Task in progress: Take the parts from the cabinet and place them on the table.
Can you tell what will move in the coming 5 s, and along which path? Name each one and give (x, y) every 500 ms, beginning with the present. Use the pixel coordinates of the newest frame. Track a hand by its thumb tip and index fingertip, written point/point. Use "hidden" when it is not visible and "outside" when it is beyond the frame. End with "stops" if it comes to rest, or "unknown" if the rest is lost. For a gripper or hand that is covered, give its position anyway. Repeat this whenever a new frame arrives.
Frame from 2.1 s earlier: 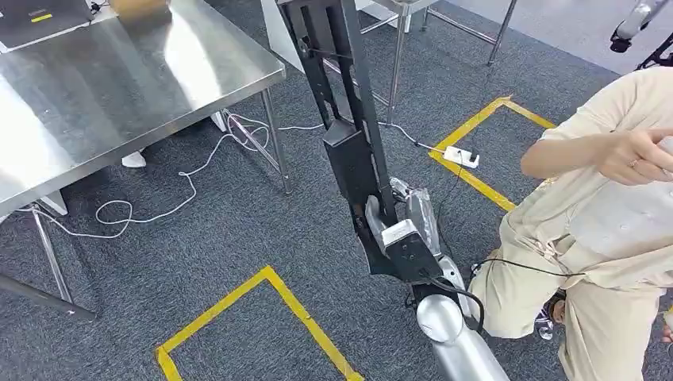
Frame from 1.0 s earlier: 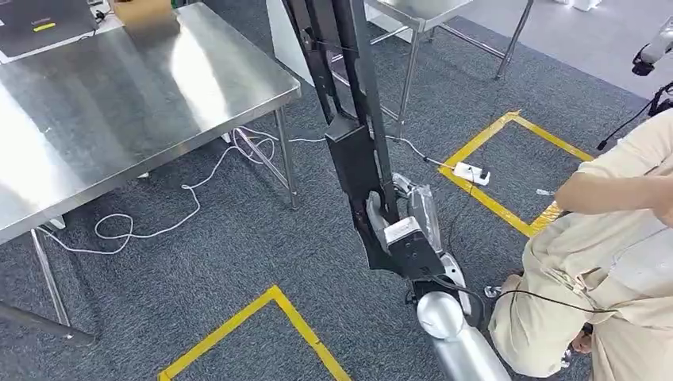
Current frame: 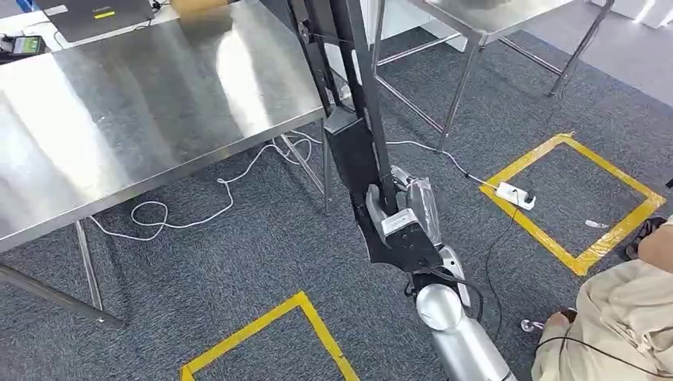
long black plastic panel: (352, 118) (359, 124) (361, 130) (364, 135) (366, 133) (383, 117) (450, 82) (435, 80) (422, 86) (410, 85) (408, 88)
right robot hand: (372, 187)/(392, 169) (379, 193)/(397, 175) (381, 197)/(400, 179) (384, 201)/(403, 183) (388, 200)/(406, 181) (418, 190)/(431, 164) (480, 164)/(492, 118) (475, 164)/(487, 118) (466, 169)/(476, 125) (456, 170)/(465, 126) (456, 175)/(464, 132)

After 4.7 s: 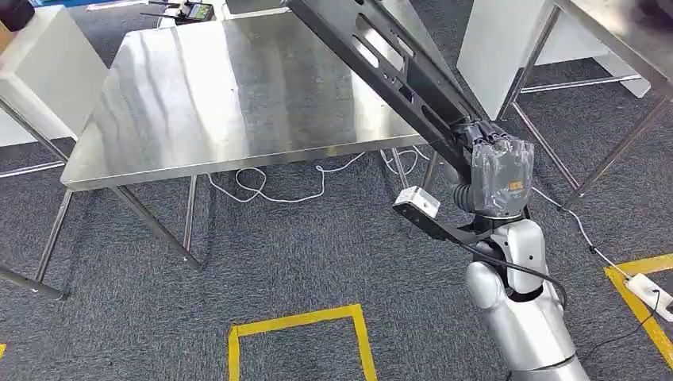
long black plastic panel: (406, 82) (410, 93) (402, 91) (403, 95) (405, 100) (409, 108) (417, 113) (428, 118) (437, 121) (452, 130) (487, 132)
right robot hand: (452, 168)/(461, 125) (459, 179)/(466, 136) (450, 175)/(459, 133) (451, 179)/(459, 137) (452, 183)/(460, 141) (455, 192)/(464, 150) (461, 197)/(470, 156) (467, 199)/(478, 162) (472, 204)/(483, 167) (485, 213)/(496, 176) (510, 214)/(525, 181)

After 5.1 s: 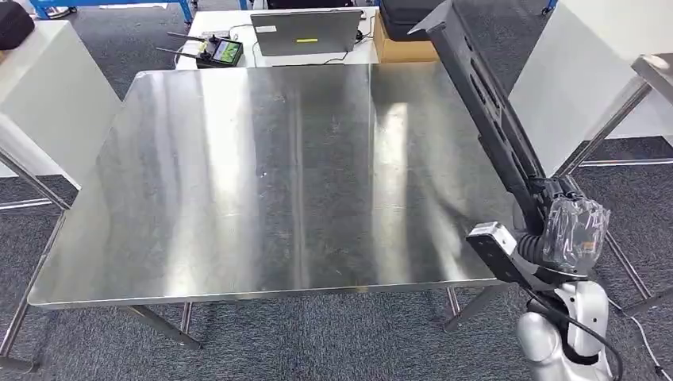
long black plastic panel: (496, 130) (496, 197) (485, 202) (448, 190) (415, 187) (403, 190) stops
right robot hand: (516, 213)/(532, 181) (497, 225)/(512, 197) (477, 219)/(491, 197) (438, 210)/(449, 186) (407, 209)/(411, 185) (393, 212)/(398, 183) (387, 212)/(398, 174) (388, 232)/(415, 177) (390, 256)/(436, 183) (393, 280)/(456, 188) (404, 261)/(433, 201)

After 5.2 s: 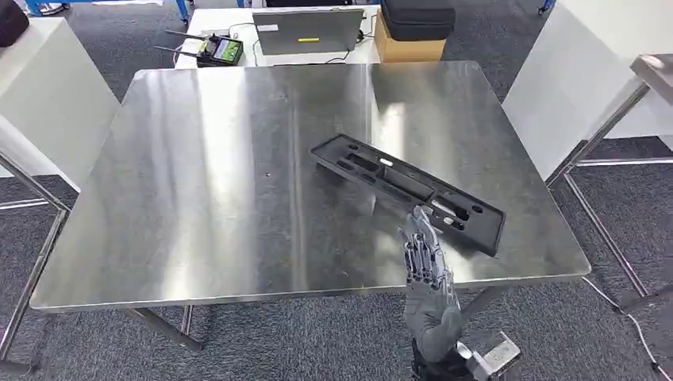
long black plastic panel: (407, 190) (392, 185) (395, 165) (394, 146) (386, 125) (377, 105) (383, 79) (388, 60) (387, 48) (388, 33) (390, 17)
right robot hand: (409, 248)/(419, 207) (401, 251)/(399, 208) (404, 259)/(401, 214) (413, 268)/(412, 220) (425, 275)/(428, 228) (437, 283)/(444, 235) (446, 285)/(456, 238) (452, 286)/(463, 239) (449, 290)/(458, 245) (444, 300)/(450, 257) (439, 310)/(442, 269)

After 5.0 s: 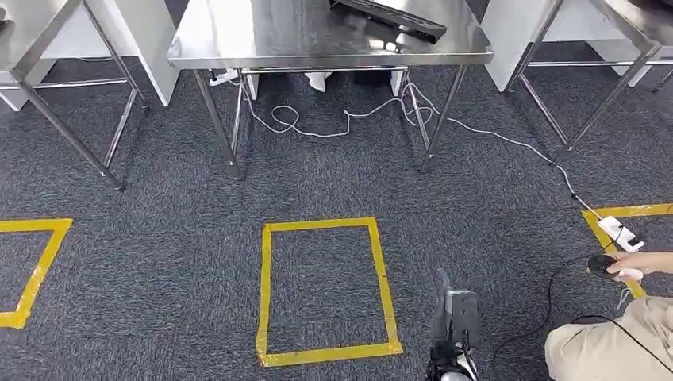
long black plastic panel: (390, 17) (391, 6) (393, 4) (392, 3) (395, 2) (397, 2) (371, 1) (332, 1) hidden hidden (44, 26)
human hand on the left: (608, 269)/(609, 255) (588, 231)/(592, 241) (558, 222)/(568, 231) (544, 203)/(554, 212) (538, 192)/(548, 203) (537, 189)/(547, 199) (518, 180)/(527, 189) (476, 165)/(482, 173) (434, 158)/(439, 164) (389, 155)/(391, 161) (343, 152)/(343, 158)
human hand on the right: outside outside outside outside outside outside outside (622, 301)/(628, 298) (573, 254)/(579, 250) (527, 217)/(532, 216) (480, 180)/(485, 181)

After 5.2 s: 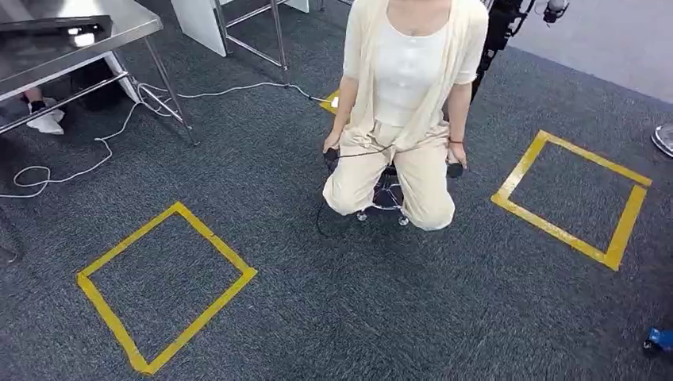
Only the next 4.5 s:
human hand on the left: (325, 150)/(324, 157) (280, 154)/(277, 159) (234, 157)/(229, 162) (184, 169)/(179, 174) (134, 190)/(130, 196) (69, 225)/(65, 233) (18, 264)/(13, 272) outside outside outside
human hand on the right: (462, 165)/(466, 167) (411, 156)/(415, 158) (360, 146)/(365, 149) (314, 143)/(319, 146) (267, 145)/(272, 148) (209, 158)/(214, 159) (164, 174)/(170, 173) (110, 200)/(116, 198) outside outside

